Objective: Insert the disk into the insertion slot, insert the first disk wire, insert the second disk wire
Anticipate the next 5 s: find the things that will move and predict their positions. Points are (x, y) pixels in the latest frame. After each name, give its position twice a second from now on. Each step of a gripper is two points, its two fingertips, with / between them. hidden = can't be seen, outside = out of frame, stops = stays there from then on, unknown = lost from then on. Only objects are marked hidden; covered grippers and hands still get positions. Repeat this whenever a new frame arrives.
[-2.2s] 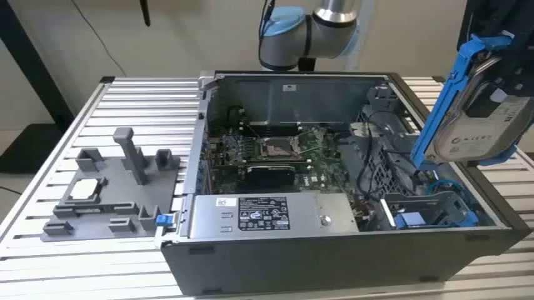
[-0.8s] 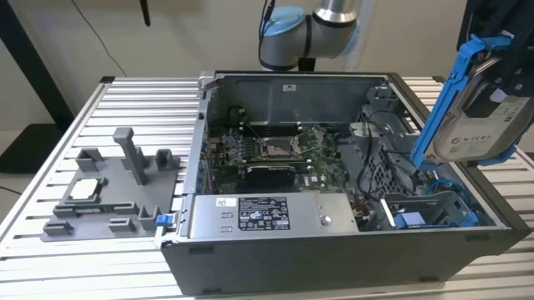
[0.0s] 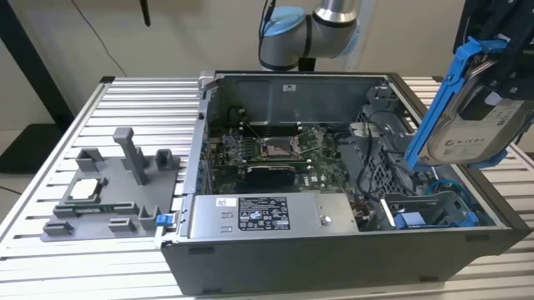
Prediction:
hard disk in blue caddy: (474, 109) (472, 112) (470, 113) (470, 114) (469, 116) (468, 119) (467, 121) (466, 123) (465, 126) (464, 128) (462, 130)
gripper: (463, 110)/(463, 110) (460, 112)/(460, 112) (460, 112)/(460, 112) (460, 114)/(460, 114) (459, 116)/(459, 116) (458, 118)/(458, 118) (457, 120)/(457, 120) (456, 123)/(456, 123) (455, 125)/(455, 125) (454, 127)/(454, 127) (453, 129)/(453, 129)

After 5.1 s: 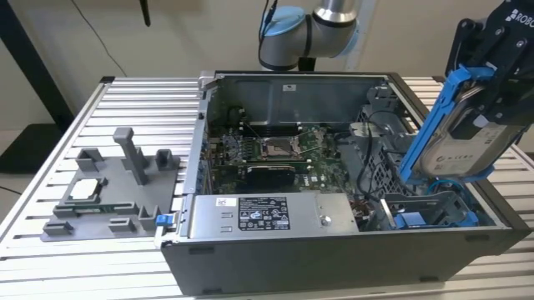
hard disk in blue caddy: (462, 131) (461, 133) (460, 135) (458, 137) (457, 139) (456, 142) (454, 148) (451, 153) (448, 159) (445, 163) (443, 167)
gripper: (453, 129)/(453, 129) (452, 131)/(452, 131) (451, 133)/(451, 133) (450, 135)/(450, 135) (450, 136)/(450, 136) (448, 140)/(448, 140) (446, 146)/(446, 146) (445, 152)/(445, 152) (442, 156)/(442, 156) (439, 160)/(439, 160) (436, 164)/(436, 164)

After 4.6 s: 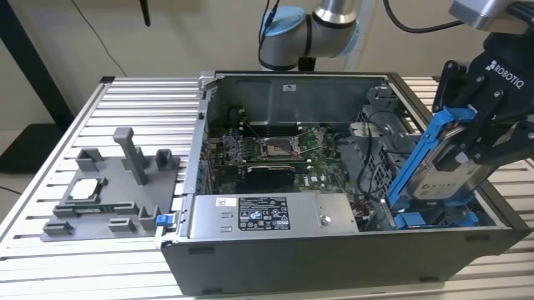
hard disk in blue caddy: (445, 164) (443, 168) (441, 171) (440, 175) (438, 179) (436, 182) (436, 183) (432, 189) (427, 200) (421, 210) (416, 220)
gripper: (438, 161)/(438, 161) (436, 164)/(436, 164) (434, 167)/(434, 167) (434, 170)/(434, 170) (430, 173)/(430, 173) (427, 177)/(427, 177) (427, 177)/(427, 177) (417, 146)/(452, 198) (420, 140)/(457, 192) (419, 135)/(454, 187) (420, 131)/(454, 183)

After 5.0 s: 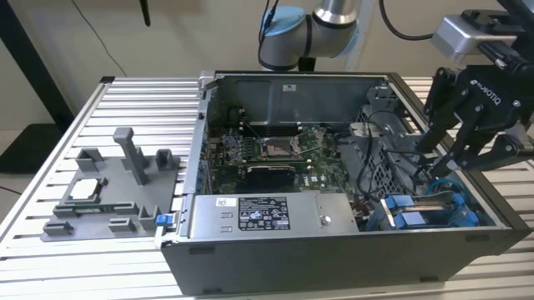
gripper: (420, 131)/(454, 183) (425, 132)/(460, 184) (421, 133)/(455, 184) (417, 132)/(450, 182) (416, 131)/(449, 181) (416, 131)/(449, 181) (416, 131)/(449, 181) (416, 131)/(449, 181) (419, 139)/(440, 172) (425, 157)/(425, 157) (425, 157)/(425, 157)

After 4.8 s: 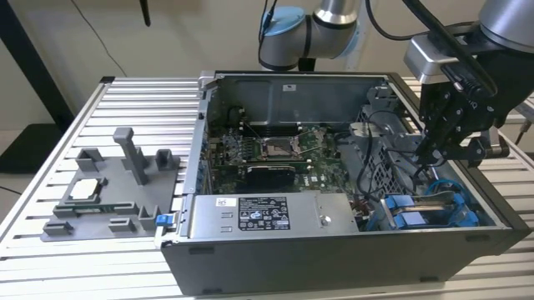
gripper: (425, 157)/(425, 157) (425, 157)/(425, 157) (425, 157)/(425, 157) (426, 160)/(426, 160) (431, 164)/(431, 164) (437, 169)/(437, 169) (438, 170)/(438, 170) (437, 170)/(437, 170) (437, 172)/(437, 172) stops

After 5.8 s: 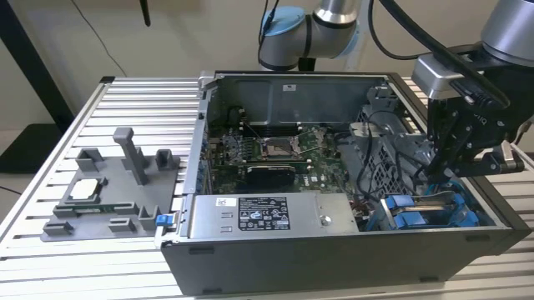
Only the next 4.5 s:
gripper: (436, 177)/(436, 177) (436, 178)/(436, 178) (436, 179)/(436, 179) (437, 180)/(437, 180) (438, 182)/(438, 182) (440, 184)/(440, 184) (440, 186)/(440, 186) (440, 189)/(440, 189) stops

